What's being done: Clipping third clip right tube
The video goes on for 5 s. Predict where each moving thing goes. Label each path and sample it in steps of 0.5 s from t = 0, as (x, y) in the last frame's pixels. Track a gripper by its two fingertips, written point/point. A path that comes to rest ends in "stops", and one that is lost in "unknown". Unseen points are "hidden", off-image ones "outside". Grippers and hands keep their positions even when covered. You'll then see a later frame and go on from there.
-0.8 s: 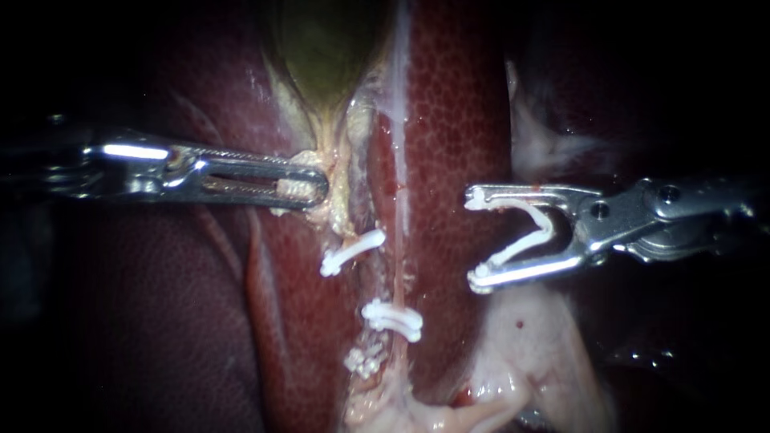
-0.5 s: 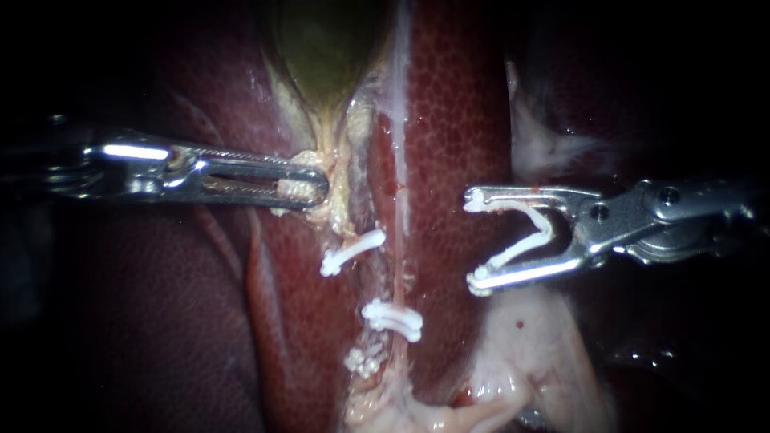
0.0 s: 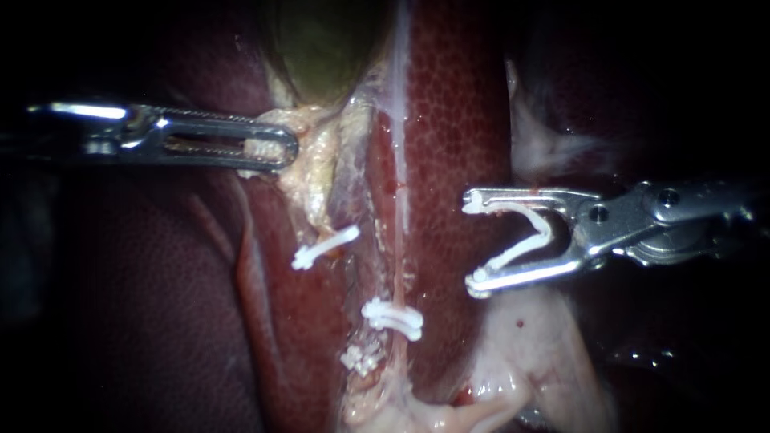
white plastic surgical clip: (510, 237) (508, 237) (483, 254) (459, 271) (440, 282) (430, 283) (410, 284) (393, 285) (387, 276) (384, 266) (380, 262)
gallbladder neck with clipped duct: (307, 170) (280, 148) stops
left gripper: (298, 148)/(294, 138) (261, 119)/(256, 111) (262, 121)/(257, 112) (262, 123)/(257, 113) stops
right gripper: (464, 196)/(468, 290) (462, 196)/(466, 291) (443, 216)/(443, 302) (423, 237)/(421, 312) (408, 251)/(403, 320) (399, 254)/(391, 321) (378, 258)/(370, 318) (360, 261)/(352, 315) (354, 256)/(346, 304) (350, 251)/(343, 292) (343, 256)/(340, 279)

